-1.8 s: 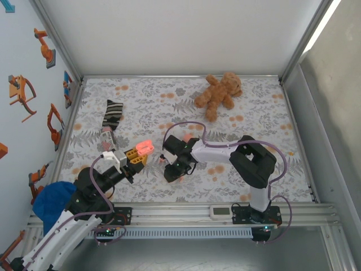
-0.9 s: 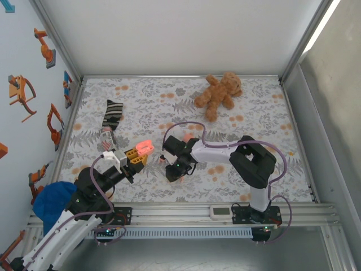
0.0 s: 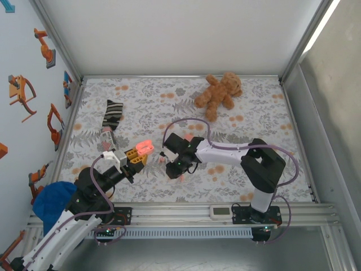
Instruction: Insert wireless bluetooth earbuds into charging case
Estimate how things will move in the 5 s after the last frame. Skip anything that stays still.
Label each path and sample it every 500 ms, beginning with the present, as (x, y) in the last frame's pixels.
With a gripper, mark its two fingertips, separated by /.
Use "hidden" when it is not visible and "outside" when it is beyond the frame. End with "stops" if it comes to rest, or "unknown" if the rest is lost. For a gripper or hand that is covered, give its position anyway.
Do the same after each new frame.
pink charging case: (145, 148) (147, 147) (150, 145) (155, 143) (157, 143) (158, 142) (158, 143) (158, 143) (158, 143) (155, 142) (151, 144)
robot's left gripper: (142, 151)/(145, 154) (144, 151)/(147, 153) (148, 148)/(151, 151) (153, 147)/(156, 149) (155, 146)/(157, 148) (156, 145)/(158, 148) (156, 145)/(158, 148) (156, 145)/(159, 148) (157, 146)/(159, 148) (153, 146)/(156, 149) (149, 148)/(152, 150)
robot's right gripper: (169, 175)/(171, 173) (169, 158)/(171, 156) (168, 141)/(170, 139) (161, 133)/(163, 130) (158, 132)/(160, 129) (156, 135)/(158, 133) (154, 139)/(156, 136) (153, 142)/(155, 138) (150, 141)/(156, 131) (170, 132)/(184, 120) (181, 145)/(198, 139)

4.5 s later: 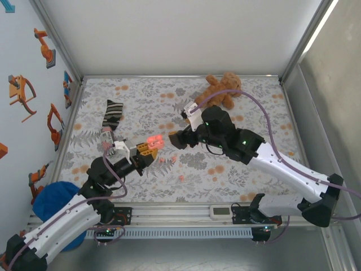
pink charging case: (155, 142) (151, 144) (149, 142) (146, 140) (142, 139) (141, 139) stops
pink earbud: (159, 142) (155, 144) (152, 142) (149, 140) (145, 139) (144, 139) stops
robot's left gripper: (154, 146)/(156, 149) (149, 148)/(152, 150) (147, 146)/(150, 148) (144, 143)/(147, 145) (140, 144)/(143, 145) stops
robot's right gripper: (169, 132)/(184, 120) (181, 145)/(198, 138) (184, 168)/(203, 161) (180, 175)/(198, 167) (175, 181)/(192, 171) (174, 181)/(190, 171) (176, 182)/(191, 172) (182, 180)/(198, 171) (181, 178)/(196, 170) (175, 175)/(187, 168) (176, 177)/(185, 171)

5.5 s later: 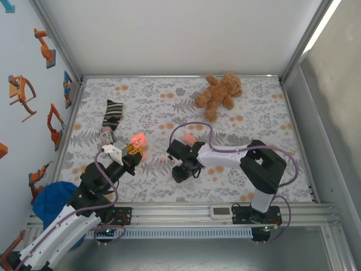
pink charging case: (139, 141) (139, 141) (138, 141) (138, 141) (142, 139) (149, 135) (159, 127) (161, 126) stops
pink earbud: (142, 141) (142, 141) (142, 141) (142, 141) (146, 139) (153, 135) (162, 128) (165, 126) (165, 126) hidden hidden
pink earbud: hidden hidden hidden hidden hidden hidden hidden (165, 121) (163, 123) (161, 125) (159, 126)
robot's left gripper: (137, 145)/(140, 147) (136, 145)/(140, 147) (136, 145)/(139, 147) (136, 145)/(139, 147) (141, 143)/(144, 145) (148, 139)/(151, 142) (157, 132)/(159, 134) (161, 130)/(163, 133) stops
robot's right gripper: (177, 178)/(183, 173) (177, 177)/(182, 174) (178, 176)/(181, 174) (177, 173)/(180, 171) (178, 159)/(181, 157) (170, 129)/(173, 127) (169, 118)/(173, 116) (167, 119)/(171, 117) (166, 120)/(169, 118) (165, 122)/(168, 119) (165, 123)/(168, 120)

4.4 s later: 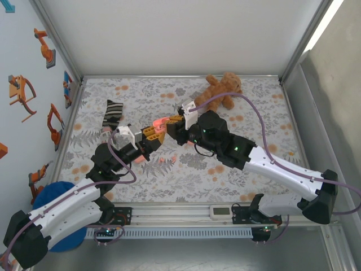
pink charging case: (161, 125) (161, 125) (162, 125) (163, 125) (166, 125) (169, 127) (170, 129) (171, 131) (173, 133) stops
pink earbud: hidden hidden hidden hidden (170, 126) (173, 128) (174, 130) (175, 132) (176, 134) hidden (178, 135)
pink earbud: (161, 125) (160, 126) (159, 127) (160, 128) (163, 128) (166, 129) (167, 131) (168, 133) (169, 135) stops
robot's left gripper: (161, 130)/(163, 133) (161, 130)/(163, 133) (162, 129)/(164, 132) (163, 129)/(165, 133) (165, 130)/(167, 133) (168, 131)/(170, 134) (169, 132)/(170, 135) (168, 134)/(170, 138) (172, 137)/(173, 141) stops
robot's right gripper: (165, 121)/(169, 119) (165, 123)/(168, 120) (163, 124)/(170, 119) (165, 122)/(180, 111) (182, 115)/(200, 104) (187, 125)/(199, 116) (193, 124)/(201, 118) (189, 124)/(193, 118) (180, 133)/(182, 125) (175, 137)/(178, 128) (175, 138)/(177, 128)

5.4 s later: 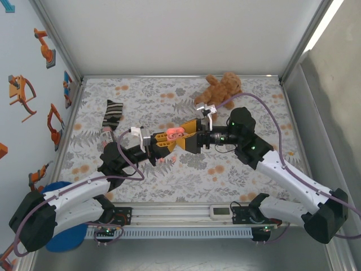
pink charging case: (175, 134) (175, 136) (175, 136) (173, 137) (171, 138) (172, 141) (173, 143) (174, 143) (174, 143) (176, 142) (179, 139)
robot's left gripper: (174, 138)/(175, 142) (174, 138)/(175, 142) (174, 138)/(175, 142) (172, 138)/(173, 142) (168, 139)/(170, 143) (170, 142)/(171, 146) (172, 144)/(173, 148) (173, 144)/(174, 148) (173, 144)/(174, 148) (173, 144)/(174, 149) (163, 136)/(169, 152)
robot's right gripper: (177, 140)/(179, 129) (178, 141)/(180, 129) (180, 142)/(183, 129) (188, 142)/(194, 123) (189, 150)/(192, 129) (186, 152)/(186, 132) (179, 152)/(179, 135) (176, 149)/(176, 137) (176, 146)/(176, 140) (176, 145)/(176, 141) (179, 140)/(180, 136)

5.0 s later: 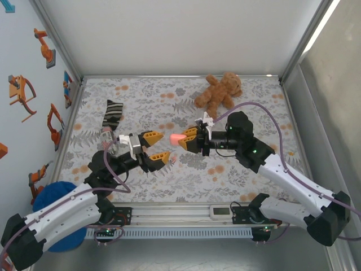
pink charging case: (179, 139) (189, 132) (201, 138) (203, 146) (201, 147) (200, 147) (201, 147) (201, 148) (201, 148) (201, 148) hidden
robot's left gripper: (162, 136)/(169, 152) (148, 132)/(162, 149) (148, 134)/(163, 148) (148, 134)/(163, 149) (147, 134)/(162, 148) (147, 134)/(162, 149) (146, 134)/(161, 148) (143, 134)/(160, 145) (127, 133)/(148, 137) (105, 138)/(125, 135) (100, 142)/(119, 136)
robot's right gripper: (179, 140)/(180, 136) (189, 132)/(191, 129) (202, 138)/(205, 138) (203, 146)/(205, 147) (202, 146)/(204, 147) (201, 143)/(204, 146) (205, 143)/(210, 147) (212, 136)/(225, 138) (207, 130)/(218, 131) (175, 138)/(185, 127) (154, 148)/(161, 130)

